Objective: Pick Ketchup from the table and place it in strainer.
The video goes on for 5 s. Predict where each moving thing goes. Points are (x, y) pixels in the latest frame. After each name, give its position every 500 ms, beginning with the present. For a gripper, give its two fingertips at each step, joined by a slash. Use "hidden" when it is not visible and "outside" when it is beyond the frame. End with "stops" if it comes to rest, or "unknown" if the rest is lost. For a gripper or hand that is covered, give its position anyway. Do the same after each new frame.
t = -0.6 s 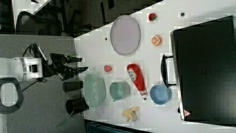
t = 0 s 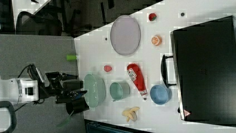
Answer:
red ketchup bottle: (137, 80) (137, 80) (137, 80) (137, 80) (133, 80) (122, 77) (110, 74) (98, 80) (86, 88) (81, 93) (89, 92)
black robot gripper: (78, 77)/(87, 91) (99, 76)/(107, 84) (121, 75)/(126, 77) (131, 75)/(136, 75) (133, 74)/(137, 74) (123, 72)/(127, 72) (113, 70)/(118, 70) (101, 77)/(106, 77) (89, 87)/(93, 86) (81, 92)/(86, 92) (81, 90)/(88, 92)

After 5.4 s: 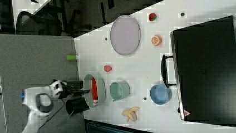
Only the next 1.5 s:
black robot gripper: (82, 89)/(90, 91) (64, 76)/(69, 89) (71, 67)/(77, 87) (86, 70)/(94, 89)

